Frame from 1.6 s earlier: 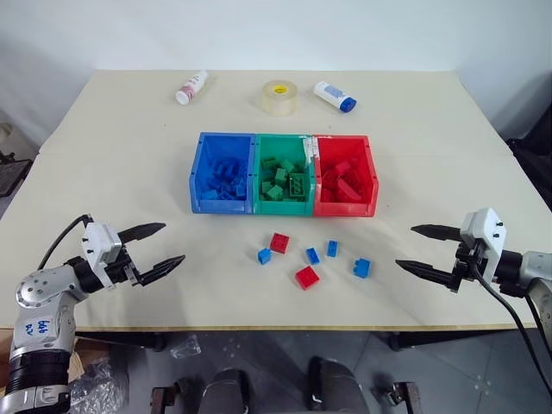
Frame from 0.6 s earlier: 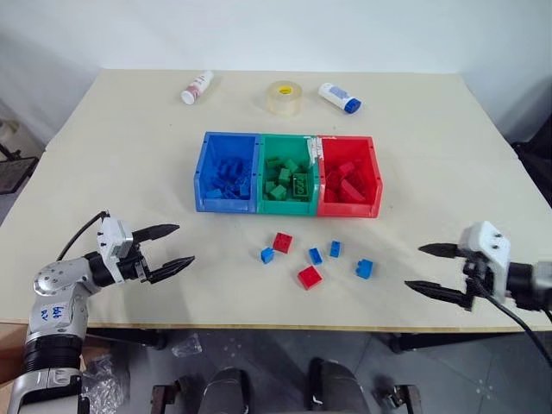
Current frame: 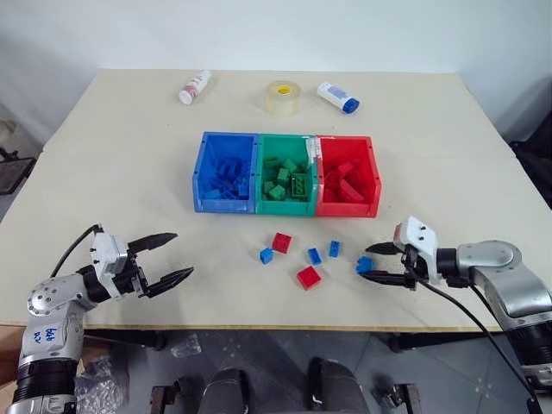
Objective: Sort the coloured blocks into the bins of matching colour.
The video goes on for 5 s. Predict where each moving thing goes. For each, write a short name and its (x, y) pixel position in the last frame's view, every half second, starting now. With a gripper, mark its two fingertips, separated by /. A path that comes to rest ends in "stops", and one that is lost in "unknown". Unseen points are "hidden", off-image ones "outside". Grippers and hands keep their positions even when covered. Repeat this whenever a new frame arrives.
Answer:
large blue block: (365, 266) (315, 223) (260, 186) (216, 181) (217, 180) (221, 179) (221, 179) (217, 180) (215, 180) (214, 180) (220, 179)
small blue block: (334, 249) (332, 249) (331, 248) (328, 248) (329, 248) (331, 248) (333, 248) (317, 225) (264, 193) (226, 175) (230, 173)
left gripper: (178, 235)/(194, 268) (192, 236)/(204, 273) (206, 235)/(215, 275) (215, 233)/(224, 272) (214, 233)/(223, 272) (213, 229)/(221, 268) (214, 234)/(223, 273) (211, 237)/(221, 277) (213, 234)/(223, 274) (213, 231)/(223, 270) (213, 230)/(222, 269)
right gripper: (365, 249)/(358, 273) (316, 210)/(309, 231) (267, 168)/(255, 189) (263, 162)/(246, 195) (325, 214)/(314, 250) (367, 238)/(359, 274) (330, 236)/(324, 259) (317, 216)/(310, 234) (296, 194)/(288, 218) (299, 188)/(287, 221) (363, 244)/(358, 276)

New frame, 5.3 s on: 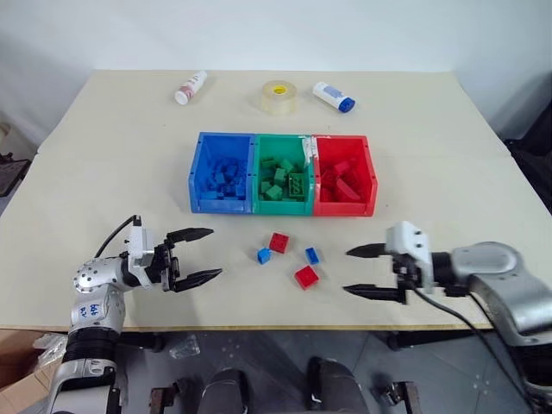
narrow blue block: (312, 256) hidden hidden (312, 256) (312, 256) (314, 256) (313, 256) (276, 200) (238, 189) (224, 190) (229, 189)
smooth red block: (306, 277) (310, 267) (314, 251) (337, 179) (338, 174) (340, 174) (340, 174) hidden (338, 174) (334, 174) (340, 174)
left gripper: (214, 230)/(223, 270) (215, 237)/(223, 278) (216, 244)/(224, 285) (221, 233)/(229, 273) (222, 234)/(229, 274) (221, 236)/(228, 276) (217, 243)/(225, 283) (217, 241)/(225, 282) (218, 239)/(226, 279) (201, 248)/(212, 287) (203, 253)/(216, 292)
right gripper: (346, 253)/(342, 287) (320, 252)/(319, 279) (296, 244)/(297, 263) (335, 157)/(316, 185) (383, 238)/(372, 272) (335, 247)/(327, 282) (314, 247)/(309, 268) (278, 192)/(270, 211) (273, 181)/(262, 212) (338, 227)/(336, 264) (362, 228)/(359, 266)

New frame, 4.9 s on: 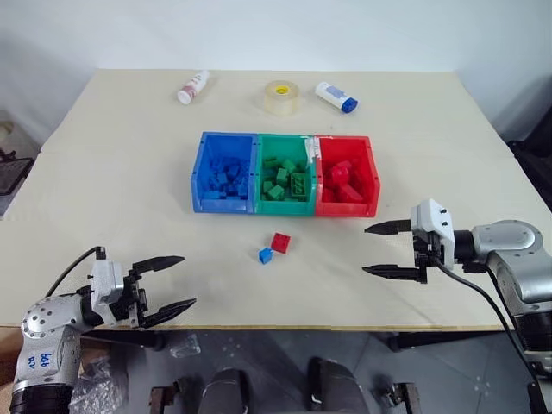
small blue block: (232, 173) (232, 173) (239, 172) (239, 172) (235, 172) (235, 172) (236, 172) (238, 172) (243, 171) hidden hidden
small square blue block: (265, 256) (265, 256) (270, 251) (245, 179) (226, 173) (225, 173) (226, 172) (228, 172) (234, 171) hidden hidden
smooth red block: (340, 174) (340, 174) (347, 176) (348, 176) (343, 175) (342, 175) (344, 175) (346, 176) (351, 176) stops
studded red block: (280, 243) (280, 243) (285, 242) (285, 241) (283, 241) (283, 241) (284, 241) (285, 242) (297, 222) (325, 175) (341, 189)
left gripper: (185, 258)/(197, 299) (254, 238)/(268, 273) (267, 247)/(271, 255) (239, 179)/(244, 189) (213, 164)/(236, 194) (165, 241)/(174, 277) (234, 221)/(243, 256) (278, 223)/(283, 251) (303, 212)/(305, 234) (324, 159)/(330, 183) (307, 145)/(318, 177)
right gripper: (364, 230)/(362, 268) (356, 223)/(351, 260) (362, 228)/(353, 265) (363, 223)/(353, 259) (361, 218)/(351, 254) (359, 223)/(352, 260) (362, 223)/(353, 258) (370, 226)/(358, 262) (381, 228)/(366, 264) (389, 224)/(371, 260) (384, 221)/(365, 256)

